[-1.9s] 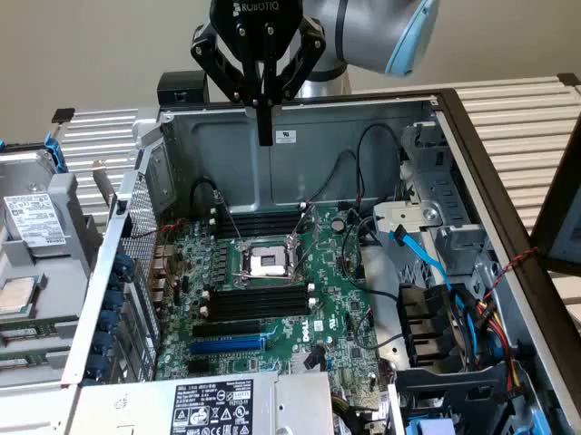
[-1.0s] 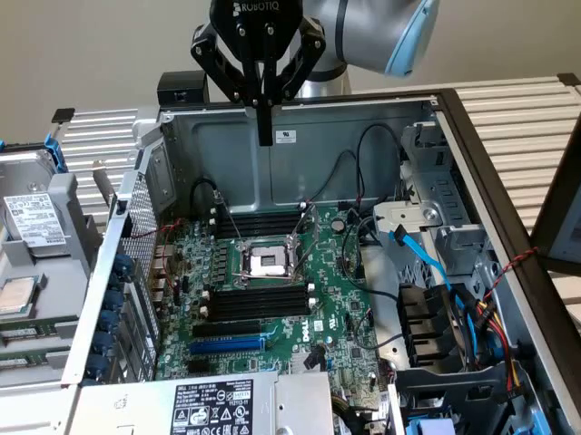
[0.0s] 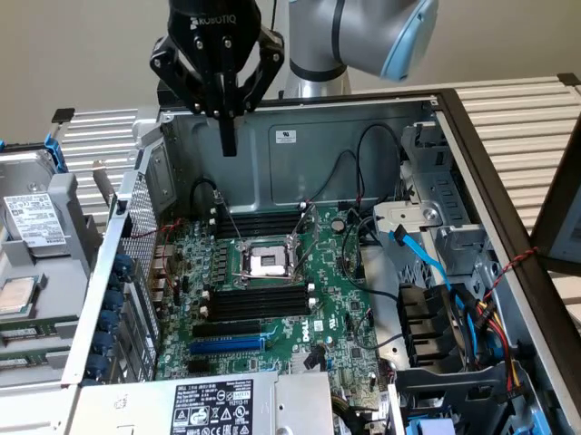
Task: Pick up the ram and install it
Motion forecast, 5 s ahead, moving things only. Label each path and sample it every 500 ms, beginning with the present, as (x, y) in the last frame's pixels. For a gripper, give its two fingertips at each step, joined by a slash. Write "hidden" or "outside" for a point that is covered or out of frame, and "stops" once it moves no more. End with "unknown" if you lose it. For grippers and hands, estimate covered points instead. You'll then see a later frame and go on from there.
black two-finger gripper: (226, 156)/(233, 156) (206, 162)/(213, 162) (184, 167)/(192, 167) (162, 174)/(169, 173) (139, 180)/(146, 179) (117, 186)/(123, 185) (94, 192)/(101, 191) (74, 201)/(80, 200) (54, 210)/(60, 209) (35, 219)/(41, 218) (20, 229)/(26, 228)

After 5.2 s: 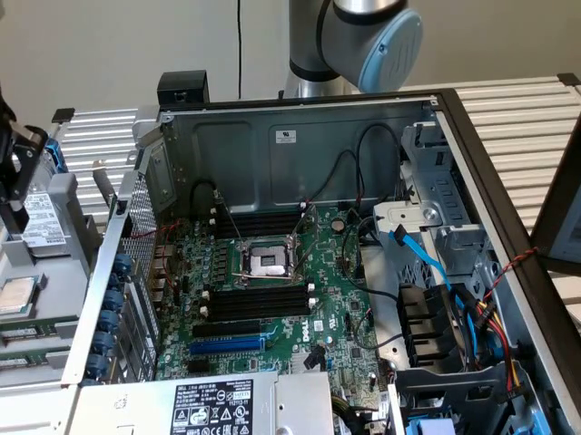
black two-finger gripper: (14, 233)/(20, 232) (5, 240)/(11, 239) (3, 244)/(9, 243) (3, 244)/(9, 243) (3, 244)/(9, 243) (3, 244)/(10, 243) (5, 244)/(11, 242) (5, 246)/(12, 244) (6, 248)/(13, 246) (5, 252)/(17, 248) (4, 258)/(22, 251)

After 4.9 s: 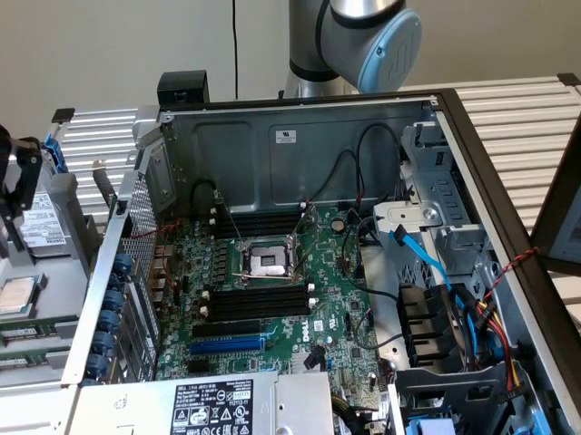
black two-finger gripper: (4, 256)/(21, 250) (4, 262)/(24, 252) (5, 267)/(28, 255) (6, 272)/(31, 259) (6, 277)/(34, 262) (8, 281)/(35, 263) (10, 285)/(34, 264) (11, 289)/(34, 266) (12, 292)/(33, 268) (13, 295)/(31, 271) (14, 298)/(30, 273)

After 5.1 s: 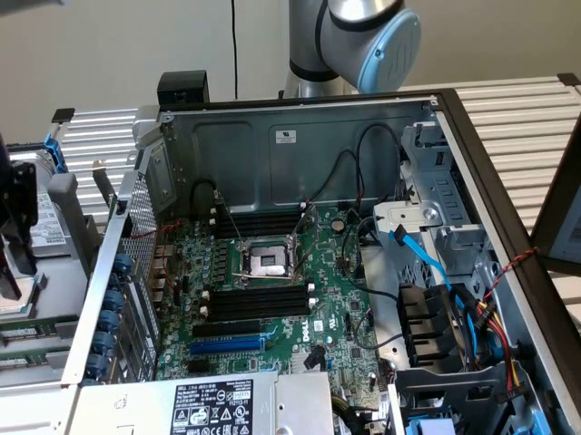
black two-finger gripper: (14, 298)/(30, 274) (14, 301)/(30, 276) (18, 303)/(33, 278) (23, 304)/(37, 280) (20, 314)/(35, 289) (20, 322)/(34, 297) (21, 329)/(35, 304) (22, 333)/(35, 307) (22, 337)/(35, 311) (23, 341)/(35, 315) (24, 345)/(36, 319)

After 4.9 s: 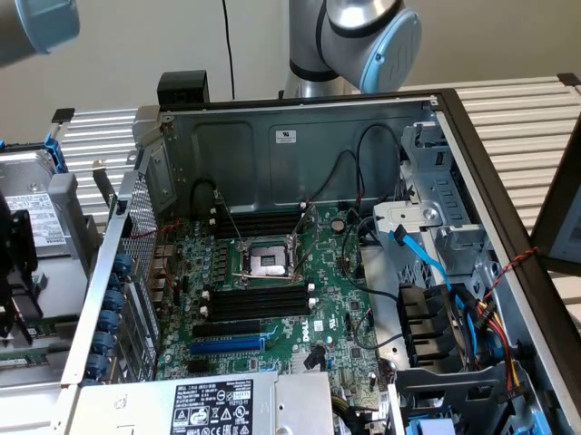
black two-finger gripper: (24, 344)/(35, 318) (25, 350)/(37, 323) (25, 352)/(37, 324) (25, 353)/(37, 325) (26, 355)/(37, 329) (27, 357)/(36, 333) (28, 362)/(37, 337) (30, 364)/(38, 338) (30, 364)/(38, 340) stops

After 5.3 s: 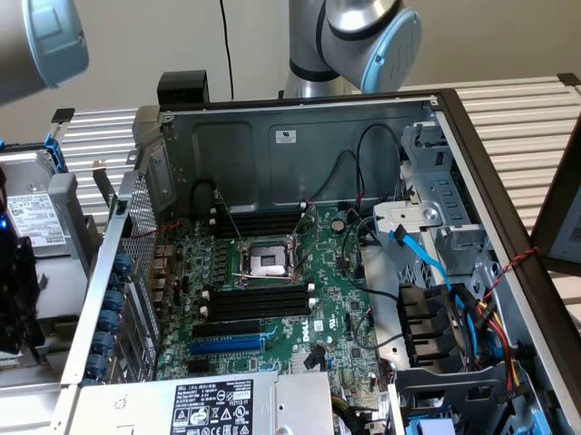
green RAM stick: (20, 361) (20, 361) (20, 361) (20, 361) (20, 362) (19, 362) (19, 362) (19, 362) (19, 362) (16, 346) (15, 336)
black two-finger gripper: (31, 363)/(36, 345) (31, 363)/(36, 347) (32, 362)/(35, 350) (32, 361)/(35, 352) (33, 360)/(35, 354) (33, 360)/(35, 355) (33, 360)/(35, 355) (33, 360)/(35, 355) (33, 360)/(35, 355) (25, 345)/(27, 341) (20, 336)/(22, 332)

